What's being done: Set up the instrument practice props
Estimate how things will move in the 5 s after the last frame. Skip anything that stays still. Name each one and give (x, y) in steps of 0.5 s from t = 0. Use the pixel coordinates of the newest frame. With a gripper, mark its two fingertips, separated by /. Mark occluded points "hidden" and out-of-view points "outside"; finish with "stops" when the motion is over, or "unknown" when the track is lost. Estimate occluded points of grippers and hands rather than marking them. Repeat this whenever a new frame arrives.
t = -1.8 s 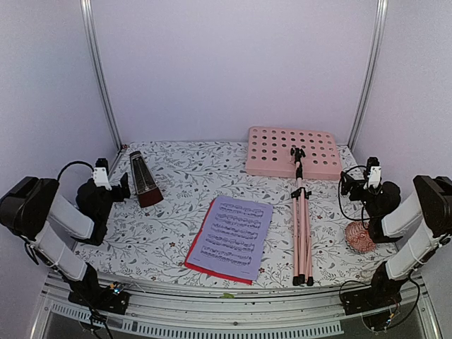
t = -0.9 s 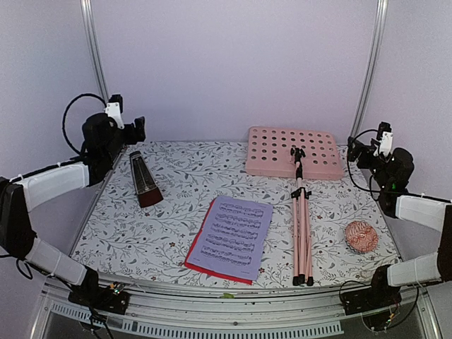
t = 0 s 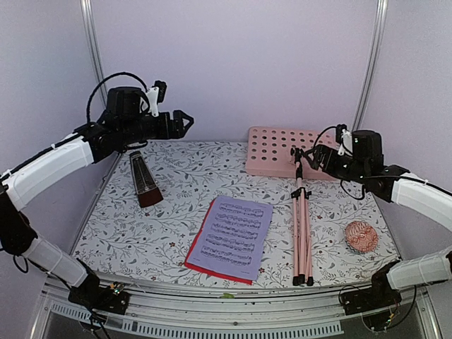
pink music stand: (297, 177) (297, 177) (297, 177) (296, 177) (288, 177) (277, 179) (268, 176) (262, 167) (256, 157) (253, 140) (253, 115)
robot's left gripper: (170, 123)/(193, 122) (192, 159)/(214, 158) (199, 159)/(220, 156) (204, 161)/(224, 155) (211, 167)/(228, 158) (233, 172)/(245, 162) (253, 185)/(262, 177) (260, 180)/(265, 175) (262, 168)/(264, 165) (262, 134)/(264, 131) (269, 107)/(270, 106)
robot's right gripper: (306, 154)/(326, 162) (294, 212)/(319, 218) (289, 211)/(311, 213) (291, 213)/(305, 214) (287, 211)/(300, 212) (279, 203)/(290, 205) (272, 206)/(283, 207) (268, 207)/(278, 209) (262, 198)/(271, 201) (259, 173)/(269, 174) (266, 133)/(281, 131)

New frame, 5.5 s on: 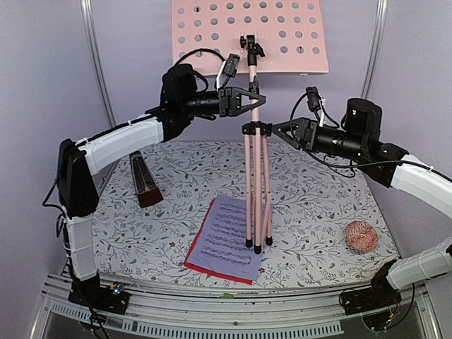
pink music stand: (253, 89) (250, 80) (253, 82) (257, 83) (258, 84) (255, 75) (254, 76) (250, 69) (246, 69) (243, 72) (243, 76)
robot's left gripper: (264, 98)/(264, 99) (261, 87)/(261, 89) (267, 96)/(267, 99) (269, 95)/(269, 97) (272, 99)/(272, 101) (267, 85)/(269, 87) (264, 85)/(267, 88) (259, 80)/(263, 83) (255, 71)/(260, 74) (253, 72)/(257, 74) (258, 88)/(262, 91)
robot's right gripper: (273, 129)/(281, 131) (273, 133)/(278, 138) (274, 131)/(277, 134) (271, 133)/(273, 135) (269, 135)/(270, 135) (268, 120)/(269, 119) (263, 118)/(265, 117) (257, 121)/(270, 121) (254, 120)/(267, 119) (258, 137)/(268, 136) (269, 152)/(282, 149)

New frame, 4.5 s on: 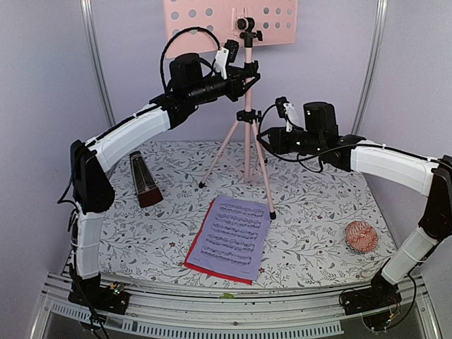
pink music stand: (243, 72) (243, 76) (244, 79) (244, 83) (246, 88) (246, 92) (246, 92) (246, 93) stops
robot's left gripper: (253, 72)/(257, 74) (258, 88)/(262, 91) (260, 89)/(263, 92) (257, 79)/(260, 82) (257, 86)/(259, 89) (258, 94)/(260, 98) (258, 95)/(260, 99) (258, 95)/(260, 99) (256, 97)/(257, 102) stops
robot's right gripper: (258, 137)/(268, 136) (269, 152)/(282, 149) (259, 164)/(270, 161) (261, 169)/(273, 167) (267, 165)/(279, 162) (265, 166)/(273, 167) (261, 156)/(266, 160) (257, 157)/(259, 160) (257, 160)/(258, 161) (260, 154)/(265, 162) (268, 150)/(276, 149)

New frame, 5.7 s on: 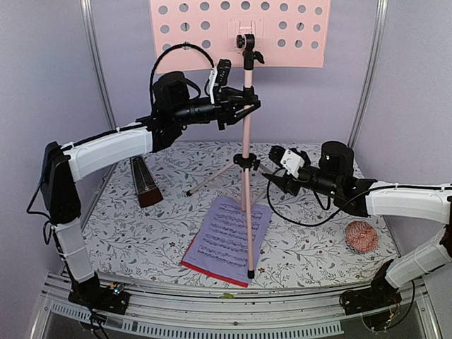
purple sheet music: (229, 239) (229, 238) (229, 236) (228, 235) (227, 234) (227, 234) (227, 233) (227, 232) (226, 230) stops
red sheet: (226, 242) (226, 241) (227, 240) (225, 239) (225, 238) (225, 238) (225, 237) (224, 236) (223, 234) stops
robot's right gripper: (263, 174)/(273, 155) (257, 177)/(263, 157) (253, 168)/(257, 156) (252, 161)/(253, 157) (254, 161)/(260, 147) (255, 163)/(258, 154) (254, 161)/(256, 158) (255, 160)/(257, 156) (255, 157)/(256, 156) (251, 157)/(253, 157) (250, 156)/(251, 159)

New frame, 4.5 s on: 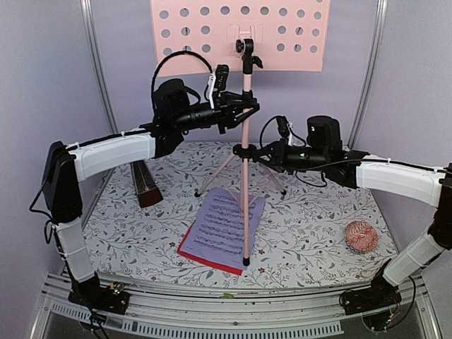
robot's right gripper: (251, 157)/(252, 158) (251, 156)/(251, 159) (259, 141)/(270, 141) (262, 163)/(273, 144) (256, 165)/(262, 146) (255, 158)/(256, 155) (255, 161)/(256, 158) (254, 162)/(255, 161) (251, 162)/(253, 162) (247, 158)/(249, 163) (257, 147)/(268, 142)

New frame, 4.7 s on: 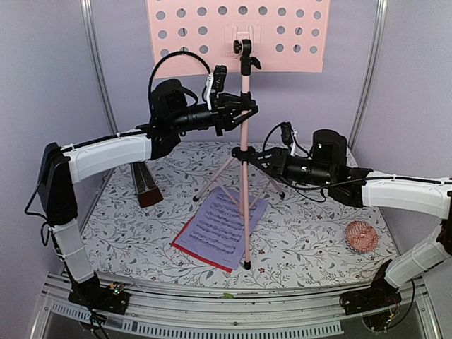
robot's right gripper: (249, 159)/(255, 164) (259, 155)/(269, 140) (259, 165)/(264, 147) (254, 163)/(256, 152) (255, 161)/(256, 158) (254, 165)/(255, 162) (253, 166)/(254, 165) (253, 165)/(254, 166) (256, 157)/(261, 160) (264, 152)/(276, 138) (264, 159)/(272, 139)

